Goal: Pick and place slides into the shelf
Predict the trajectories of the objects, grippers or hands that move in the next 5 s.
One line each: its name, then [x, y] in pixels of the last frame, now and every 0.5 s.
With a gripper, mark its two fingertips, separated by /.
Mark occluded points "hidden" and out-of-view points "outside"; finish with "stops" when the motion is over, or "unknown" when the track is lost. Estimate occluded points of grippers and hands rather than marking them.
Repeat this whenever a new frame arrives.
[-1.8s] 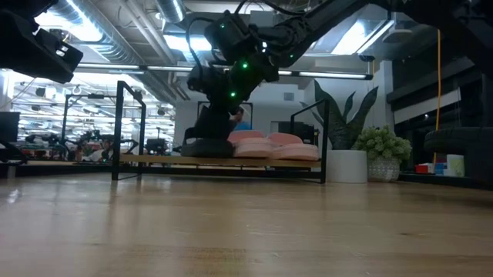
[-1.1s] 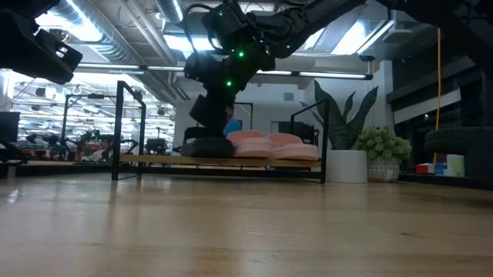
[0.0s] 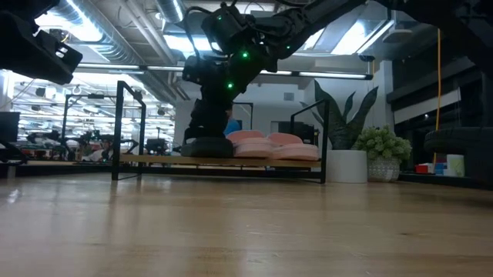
robot's right gripper: [189, 119]/[191, 113] [193, 123]/[196, 117] [199, 127]/[201, 121] [201, 124]/[202, 123] [203, 122]/[203, 122] [203, 121]/[203, 120] [204, 125]/[206, 121] [203, 126]/[205, 120] [191, 116]/[193, 110] [207, 55]/[207, 55] [219, 64]/[219, 64]

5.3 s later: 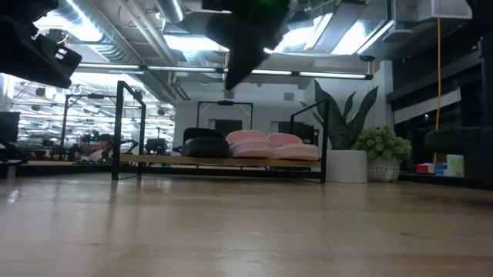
robot's left gripper: [70, 86]/[70, 86] [74, 72]/[74, 72] [94, 42]/[94, 42] [106, 49]/[106, 49] [106, 50]/[106, 50] [104, 54]/[104, 54] stops
robot's right gripper: [226, 84]/[226, 84] [290, 45]/[290, 45] [361, 1]/[361, 1] outside outside outside outside outside outside outside outside

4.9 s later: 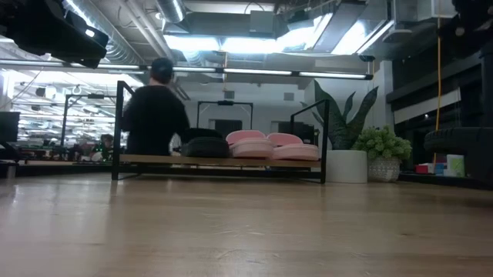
robot's right gripper: outside outside outside outside outside outside [474, 131]/[478, 122] [447, 131]/[450, 124] [447, 128]/[447, 127] [406, 106]/[407, 105] [406, 114]/[412, 107]

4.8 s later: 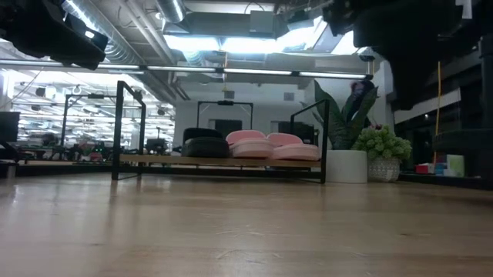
robot's left gripper: [103, 59]/[103, 59] [103, 59]/[103, 59] [101, 64]/[101, 64] [101, 65]/[101, 65] [101, 64]/[101, 64] [102, 63]/[102, 63] [105, 52]/[105, 52] [118, 50]/[118, 50] [125, 52]/[125, 52] stops
robot's right gripper: [399, 105]/[402, 102] [404, 118]/[411, 108] [420, 117]/[428, 108] [432, 113]/[438, 105] [392, 43]/[392, 43] [447, 56]/[447, 56] [472, 78]/[472, 79] [474, 83]/[476, 98] [469, 100]/[473, 117] [463, 109]/[469, 124] [465, 121]/[472, 134]

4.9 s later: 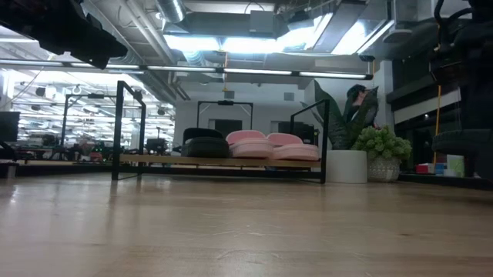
black slide sandal: [477, 140] [476, 139] [485, 135] [489, 134] hidden hidden hidden hidden hidden hidden hidden
robot's right gripper: [465, 121]/[472, 133] [475, 131]/[481, 143] [482, 119]/[484, 140] outside/[485, 142] outside [471, 111]/[470, 113] [449, 112]/[449, 114] [427, 112]/[427, 112] [424, 110]/[423, 111] [423, 102]/[419, 114] [419, 86]/[415, 94]

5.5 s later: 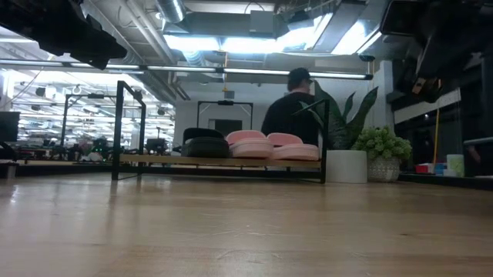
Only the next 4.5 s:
robot's left gripper: [124, 54]/[124, 54] [123, 57]/[123, 57] [117, 74]/[117, 74] [109, 72]/[109, 72] stops
robot's right gripper: [413, 69]/[412, 70] [410, 29]/[410, 29] outside outside outside outside outside outside outside outside

